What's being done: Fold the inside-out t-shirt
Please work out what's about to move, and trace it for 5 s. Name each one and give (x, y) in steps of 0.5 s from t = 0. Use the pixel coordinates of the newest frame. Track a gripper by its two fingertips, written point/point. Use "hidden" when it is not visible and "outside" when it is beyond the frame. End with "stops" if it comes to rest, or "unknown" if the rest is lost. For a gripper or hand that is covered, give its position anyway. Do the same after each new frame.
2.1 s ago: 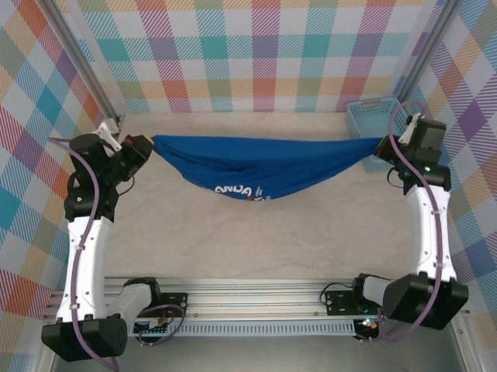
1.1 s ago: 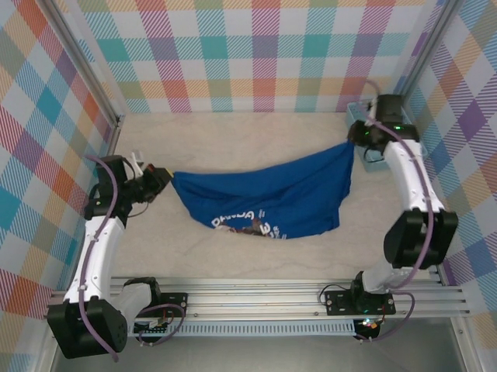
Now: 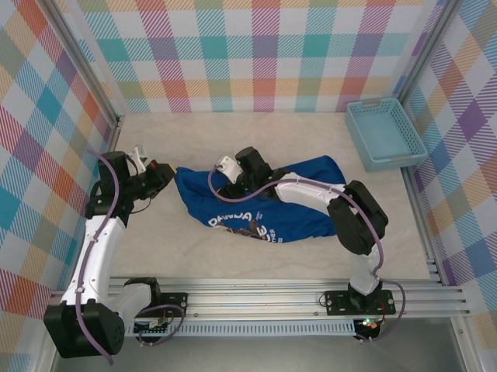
blue t-shirt: (266, 201) (274, 199) (281, 198) (284, 197) (287, 196) (286, 202) (281, 213) stops
robot's left gripper: (175, 170)/(175, 170) (171, 171)/(173, 169) (199, 184)/(212, 179) (240, 200)/(252, 198) (249, 185)/(249, 185) (233, 200)/(233, 200) (230, 215)/(231, 215) (230, 215)/(231, 215) (230, 216)/(230, 216) (229, 210)/(238, 214) (238, 198)/(251, 201)
robot's right gripper: (219, 192)/(229, 176) (235, 178)/(235, 178) (250, 171)/(250, 170) (251, 168)/(251, 168) (258, 164)/(258, 164) (284, 173)/(285, 173) (289, 190)/(300, 189) (261, 202)/(274, 202) (271, 201)/(271, 201) (271, 180)/(271, 180) (274, 196)/(274, 196)

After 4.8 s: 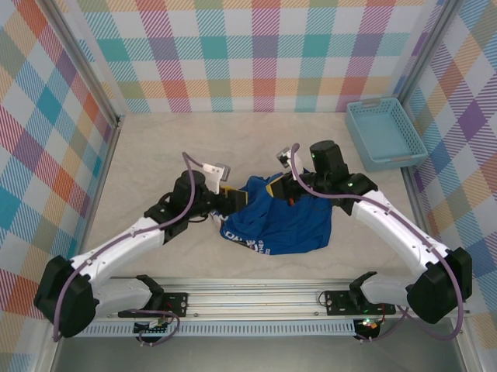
robot's left gripper: (236, 192)/(247, 195) (245, 214)/(256, 216) (255, 205)/(255, 205) (244, 187)/(244, 187) (243, 188)/(243, 188) (237, 187)/(237, 187) (218, 190)/(226, 191) (243, 197)/(255, 204) (256, 186)/(256, 186) (252, 188)/(252, 188) (242, 189)/(242, 189)
robot's right gripper: (268, 187)/(268, 187) (276, 200)/(276, 200) (291, 190)/(291, 190) (289, 176)/(295, 175) (268, 212)/(279, 201) (263, 199)/(263, 199) (261, 181)/(261, 181) (257, 173)/(257, 173) (266, 171)/(272, 171) (268, 202)/(278, 197) (260, 195)/(260, 195)

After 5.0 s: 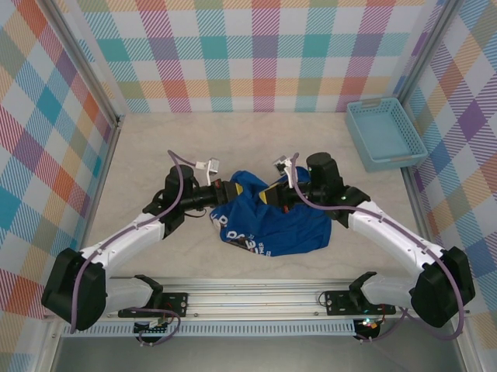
robot's left gripper: (242, 189)/(242, 189) (231, 197)/(240, 195) (238, 200)/(247, 203) (242, 203)/(252, 205) (251, 200)/(251, 200) (244, 200)/(245, 200) (247, 202)/(247, 202) (246, 200)/(246, 200) (241, 196)/(241, 196) (223, 196)/(223, 196) (225, 199)/(225, 199)
robot's right gripper: (260, 195)/(260, 195) (256, 196)/(256, 195) (255, 196)/(255, 196) (256, 195)/(256, 195) (258, 194)/(258, 194) (270, 187)/(270, 187) (271, 193)/(277, 188) (256, 214)/(264, 209) (253, 216)/(254, 216) (266, 186)/(266, 186) (244, 207)/(260, 196)

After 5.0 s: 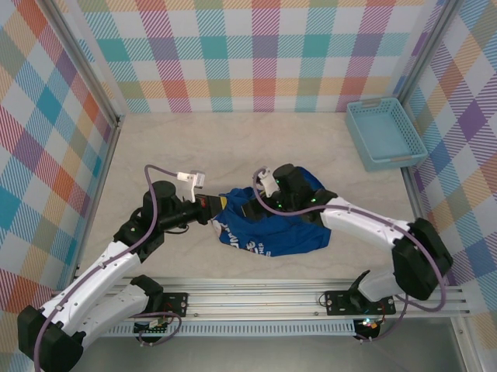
robot's left gripper: (225, 199)/(225, 199) (215, 195)/(215, 195) (207, 192)/(208, 192) (213, 192)/(226, 195) (245, 189)/(250, 191) (245, 186)/(245, 186) (245, 187)/(245, 187) (244, 186)/(244, 186) (245, 186)/(245, 186) (231, 183)/(231, 182) (230, 180)/(230, 180)
robot's right gripper: (244, 207)/(260, 196) (259, 187)/(259, 187) (265, 179)/(265, 179) (258, 180)/(258, 180) (259, 183)/(259, 183) (263, 180)/(267, 178) (254, 205)/(260, 199) (247, 201)/(254, 196) (250, 191)/(253, 189) (265, 193)/(265, 193) (263, 200)/(270, 194)

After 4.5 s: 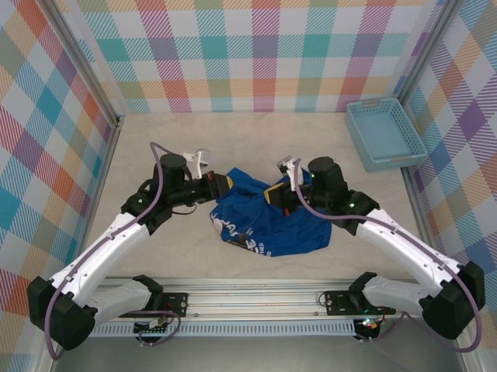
robot's left gripper: (231, 182)/(231, 182) (230, 180)/(230, 180) (231, 180)/(231, 180) (231, 180)/(231, 180) (226, 185)/(233, 183) (235, 209)/(246, 209) (247, 203)/(249, 203) (226, 178)/(226, 178) (220, 215)/(220, 215) (208, 232)/(212, 232) (202, 202)/(223, 201)
robot's right gripper: (265, 193)/(265, 193) (263, 200)/(269, 194) (241, 219)/(247, 207) (235, 208)/(240, 199) (257, 196)/(258, 196) (269, 193)/(270, 193) (272, 191)/(272, 191) (284, 187)/(284, 187) (281, 212)/(284, 210) (282, 225)/(291, 224) (287, 195)/(301, 195)

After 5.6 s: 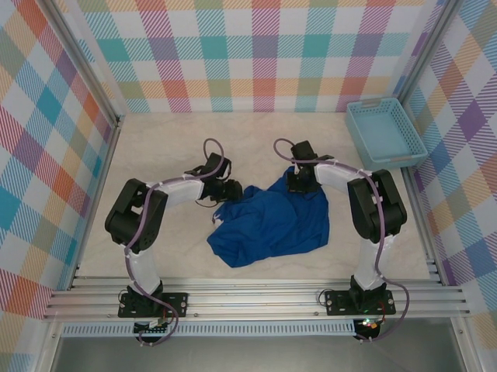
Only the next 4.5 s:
blue t-shirt: (272, 221) (276, 150) (267, 168) (264, 168) (264, 167) (276, 191) (285, 209) stops
robot's left gripper: (231, 196)/(240, 194) (230, 128)/(231, 128) (218, 193)/(226, 192) (224, 202)/(240, 203) (234, 202)/(235, 202) (203, 183)/(203, 183) (203, 196)/(203, 196) (204, 196)/(204, 196) (203, 197)/(203, 197) (199, 183)/(199, 183)
robot's right gripper: (291, 189)/(295, 189) (305, 114)/(305, 114) (322, 189)/(336, 191) (269, 189)/(284, 186) (278, 181)/(280, 181) (318, 179)/(320, 179) (316, 200)/(321, 200) (261, 215)/(276, 205) (263, 198)/(263, 198) (267, 192)/(268, 191)

